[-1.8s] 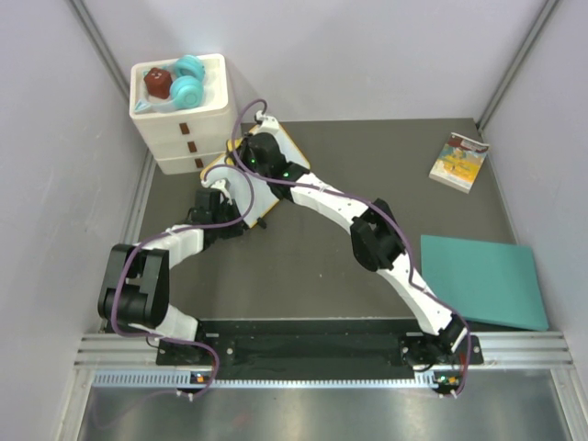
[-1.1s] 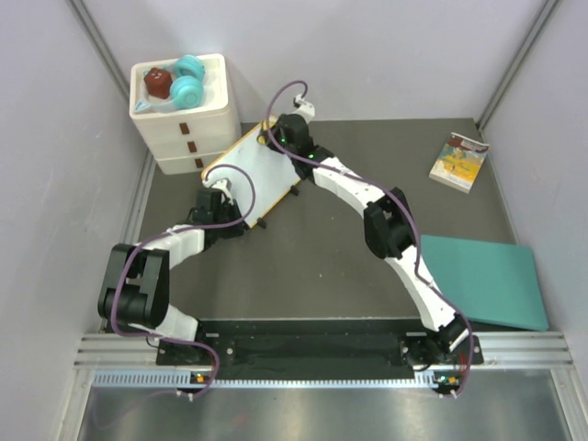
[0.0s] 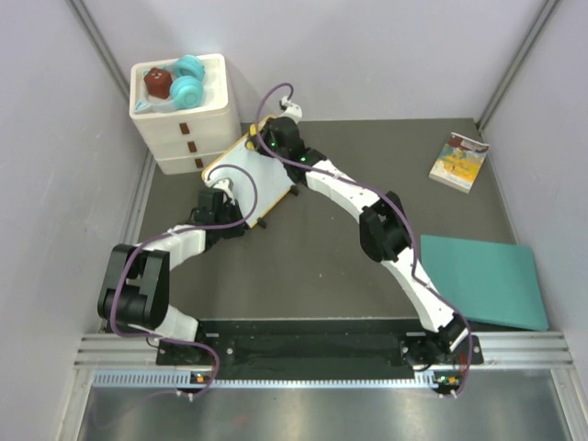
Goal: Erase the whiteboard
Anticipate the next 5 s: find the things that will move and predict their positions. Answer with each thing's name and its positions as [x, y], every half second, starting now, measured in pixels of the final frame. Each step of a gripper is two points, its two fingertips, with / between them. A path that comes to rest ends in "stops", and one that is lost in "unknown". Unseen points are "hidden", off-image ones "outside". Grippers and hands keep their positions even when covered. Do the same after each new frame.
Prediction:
yellow bone-shaped eraser: [253, 138] [253, 139] [246, 143] [247, 148] [266, 143] [298, 142] [320, 150] stops
robot's left gripper: [245, 229]/[248, 228] [247, 229]/[248, 228] [247, 234]/[247, 234] [243, 238]/[243, 238] [227, 227]/[241, 225] [209, 223]/[233, 215] [203, 223]/[219, 212] [226, 233]/[237, 227] [239, 232]/[248, 225] [247, 225]/[252, 220] [252, 220]/[254, 218]
robot's right gripper: [254, 139]/[256, 139] [257, 139]/[259, 139] [244, 145]/[246, 145] [248, 149]/[250, 150] [262, 148]/[264, 148] [313, 139]/[315, 139] [322, 153]/[323, 153] stops

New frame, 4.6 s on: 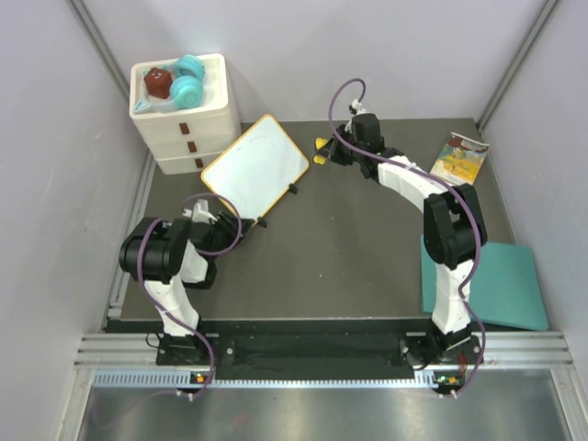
yellow bone-shaped eraser: [321, 151] [321, 151] [319, 150] [304, 148] [277, 141] [261, 133] [257, 130] [263, 125] [266, 127] stops
robot's right gripper: [321, 153]/[323, 153] [321, 152]/[322, 153] [319, 151]/[321, 152] [311, 152]/[313, 152] [273, 143]/[275, 143] [263, 139]/[264, 139] [238, 136]/[240, 136] [263, 125]/[265, 126] [268, 128]/[270, 128] [251, 136]/[253, 136] [276, 131]/[277, 132]

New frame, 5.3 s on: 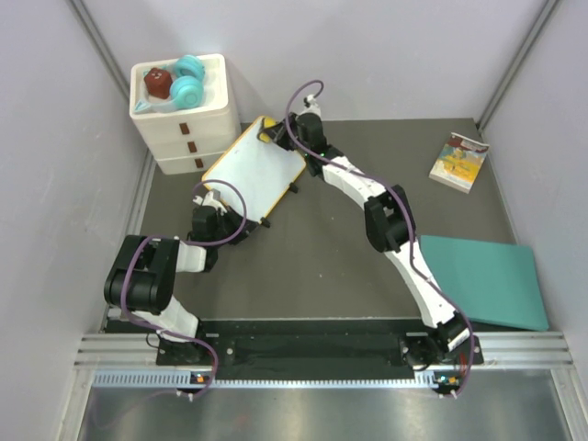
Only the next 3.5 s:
yellow bone-shaped eraser: [267, 130] [239, 141] [252, 139] [274, 139] [291, 157] [314, 197] [342, 231] [342, 231]
robot's left gripper: [256, 226]/[257, 226] [256, 226]/[257, 226] [256, 227]/[257, 226] [256, 226]/[257, 226] [256, 226]/[257, 226] [253, 229]/[257, 226] [239, 243]/[258, 230] [229, 233]/[253, 224]
robot's right gripper: [265, 133]/[266, 134] [235, 144]/[236, 145] [237, 147]/[238, 147] [281, 140]/[283, 141] [286, 155]/[287, 156] [318, 188]/[319, 188] [333, 231]/[354, 234] [368, 221]/[399, 224]

